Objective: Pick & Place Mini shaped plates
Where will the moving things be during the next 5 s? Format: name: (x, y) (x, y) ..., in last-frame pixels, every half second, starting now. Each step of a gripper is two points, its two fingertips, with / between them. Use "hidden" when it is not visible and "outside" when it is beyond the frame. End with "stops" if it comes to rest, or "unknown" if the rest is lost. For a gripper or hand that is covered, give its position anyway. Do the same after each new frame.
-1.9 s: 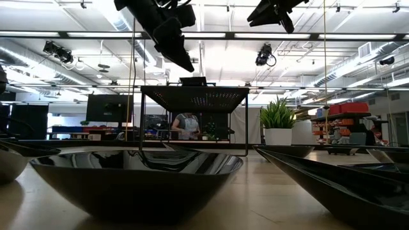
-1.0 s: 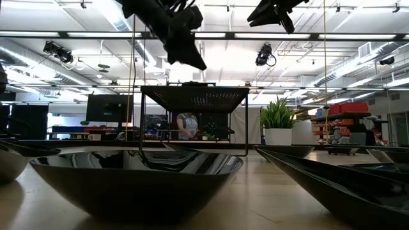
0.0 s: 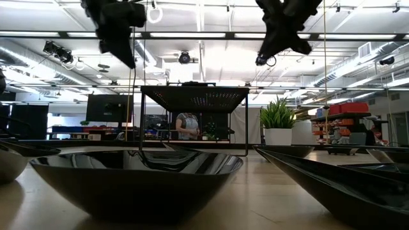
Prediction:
black teardrop mini plate: (188, 151) (188, 151) (188, 151) (188, 151) (188, 151) (190, 149) (197, 146) (209, 87) (220, 36) (220, 71) hidden
robot's left gripper: (132, 68)/(133, 68) (101, 62)/(101, 62) (89, 55)/(88, 54) (86, 52)/(86, 50) (87, 51)/(87, 50) (87, 51)/(87, 50) (89, 52)/(88, 50) (94, 52)/(94, 51) (121, 47)/(122, 46) (134, 57)/(135, 56) (139, 64)/(139, 63)
robot's right gripper: (260, 54)/(263, 59) (294, 59)/(306, 71) (289, 44)/(302, 69) (182, 90)/(190, 106) (194, 142)/(200, 145) (197, 156)/(200, 157) (199, 154)/(200, 154) (200, 27)/(201, 28) (226, 47)/(226, 47) (225, 72)/(225, 72) (221, 92)/(221, 92)

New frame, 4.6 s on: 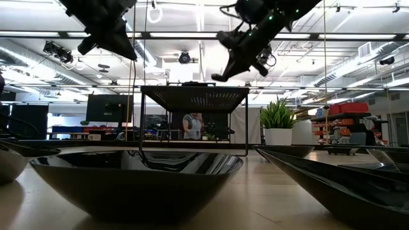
robot's left gripper: (135, 59)/(136, 59) (140, 64)/(141, 63) (142, 62)/(142, 62) stops
robot's right gripper: (223, 77)/(223, 77) (221, 92)/(221, 92) (221, 93)/(221, 94) (221, 94)/(222, 94) (221, 86)/(225, 89) (221, 91)/(222, 92) (219, 90)/(219, 90) (216, 93)/(216, 93) (216, 93)/(216, 93) (217, 90)/(217, 90) (222, 94)/(222, 95)

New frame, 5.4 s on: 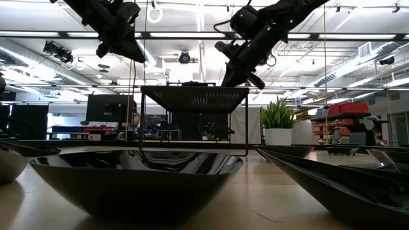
robot's left gripper: (144, 62)/(144, 61) (144, 62)/(144, 61) (144, 62)/(144, 61) (144, 62)/(144, 61) (144, 61)/(145, 61) (145, 61)/(145, 60) (145, 60)/(145, 60) (145, 60)/(146, 60) (145, 60)/(146, 60) (142, 63)/(142, 62) (77, 87)/(78, 87)
robot's right gripper: (220, 91)/(221, 92) (219, 93)/(219, 93) (217, 94)/(217, 94) (210, 87)/(210, 87) (209, 96)/(209, 96) (210, 92)/(210, 92) (210, 93)/(210, 93) (209, 95)/(209, 95) (212, 83)/(213, 84) (231, 78)/(232, 78) (236, 45)/(236, 45)

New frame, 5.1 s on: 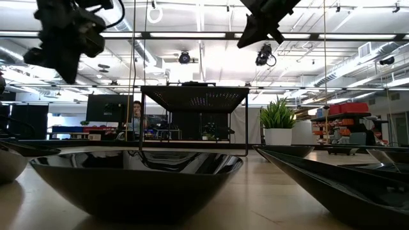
black oval mini plate: hidden hidden hidden hidden hidden (19, 65) (60, 68) (128, 74) (182, 81) (180, 86) hidden
robot's left gripper: (69, 84)/(71, 82) (6, 51)/(4, 28) outside outside outside outside (104, 25)/(104, 25) (171, 46)/(171, 46) (171, 80)/(171, 79) (166, 88)/(166, 88) (167, 88)/(168, 87)
robot's right gripper: (238, 47)/(238, 47) (244, 49)/(244, 49) (241, 28)/(241, 28) (241, 24)/(241, 25) (239, 20)/(239, 20) (239, 20)/(239, 21) (248, 8)/(249, 9) outside (249, 2)/(250, 2) stops

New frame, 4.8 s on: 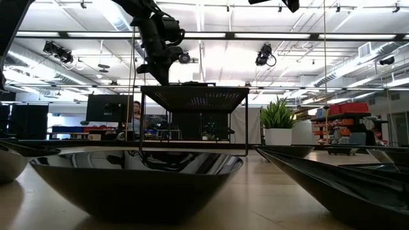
robot's left gripper: (166, 88)/(166, 88) (166, 88)/(170, 87) (168, 92)/(169, 92) (169, 93)/(169, 93) (171, 92)/(171, 92) (179, 89)/(179, 89) (179, 97)/(180, 97) (176, 75)/(176, 75) (155, 41)/(155, 41) (29, 51)/(36, 49) outside
robot's right gripper: (249, 2)/(249, 2) (249, 2)/(249, 2) (249, 2)/(249, 2) (249, 2)/(249, 2) (249, 2)/(249, 2) (249, 2)/(249, 2) (249, 2)/(249, 2) (250, 3)/(251, 4) (253, 7)/(253, 7) (256, 13)/(256, 13) (250, 11)/(250, 12)

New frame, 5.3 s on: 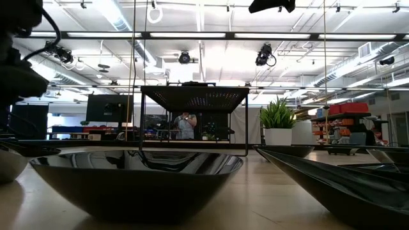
black square mini plate: (2, 142) (3, 141) (58, 101) (176, 36) (199, 63) (196, 75) (197, 81) (197, 84) stops
robot's left gripper: outside outside (22, 94)/(22, 93) (174, 37)/(174, 37) (201, 62)/(201, 62) (196, 71)/(195, 71) (197, 75)/(196, 75) (202, 70)/(203, 69) (160, 58)/(162, 56) (102, 78)/(103, 76) (87, 89)/(85, 87)
robot's right gripper: (250, 11)/(250, 11) (248, 10)/(248, 10) (248, 11)/(248, 11) (251, 9)/(251, 10) (259, 4)/(259, 4) (257, 5)/(257, 5) (256, 4)/(256, 5) (256, 4)/(256, 5) (252, 16)/(252, 16) (255, 51)/(256, 52) (287, 2)/(285, 30)

